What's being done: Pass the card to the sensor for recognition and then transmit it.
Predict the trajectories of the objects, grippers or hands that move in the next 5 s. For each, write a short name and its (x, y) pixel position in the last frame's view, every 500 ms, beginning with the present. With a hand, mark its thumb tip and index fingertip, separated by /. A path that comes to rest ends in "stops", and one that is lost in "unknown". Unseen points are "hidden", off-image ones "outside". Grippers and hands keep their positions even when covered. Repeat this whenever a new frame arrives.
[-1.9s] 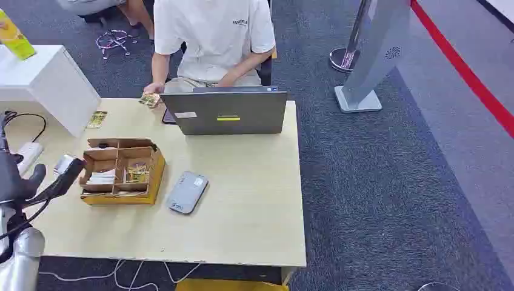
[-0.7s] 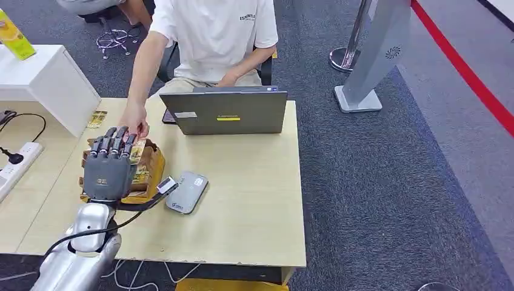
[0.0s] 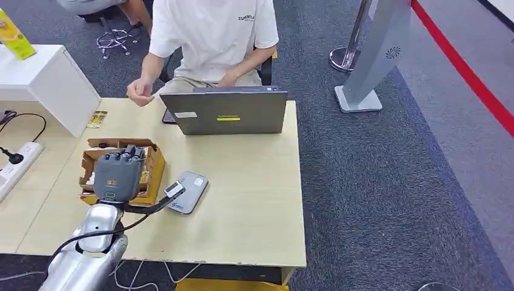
robot hand: (141, 159)/(140, 150) (152, 160)/(150, 151) (176, 177)/(175, 168) (187, 192)/(186, 183) (190, 200)/(190, 191) (152, 157)/(150, 147) (82, 106)/(79, 93) (74, 100)/(68, 74) (103, 131)/(99, 94) (144, 178)/(147, 132) (144, 207)/(149, 158)
human hand on the left: (149, 98)/(142, 103) (161, 101)/(159, 105) (162, 102)/(160, 107) (163, 103)/(161, 108) (164, 103)/(163, 109) (165, 104)/(164, 109) (97, 106)/(105, 123) (72, 98)/(85, 117) (92, 99)/(99, 113) (134, 109)/(128, 114) (158, 100)/(154, 104)

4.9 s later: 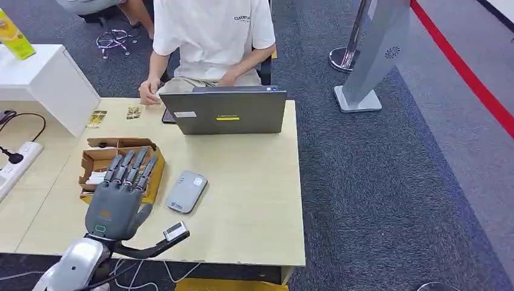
white card in clear sleeve: (103, 175) hidden hidden (103, 175) hidden (103, 175) (104, 174) (105, 173) (102, 164) (86, 119) (78, 89)
robot hand: (149, 206)/(155, 158) (123, 210)/(124, 159) (116, 216)/(115, 166) (112, 219)/(108, 172) (119, 214)/(114, 168) (124, 207)/(119, 162) (124, 199)/(120, 166) (125, 191)/(121, 169) (119, 174)/(116, 162) (89, 126)/(84, 113) (66, 93)/(57, 76)
human hand on the left: (157, 99)/(153, 103) (161, 102)/(158, 106) (162, 103)/(159, 107) (162, 103)/(160, 108) (162, 102)/(160, 107) (162, 103)/(160, 108) (162, 103)/(160, 108) (162, 103)/(160, 108) (153, 103)/(152, 109) (109, 100)/(116, 114) (79, 102)/(90, 121)

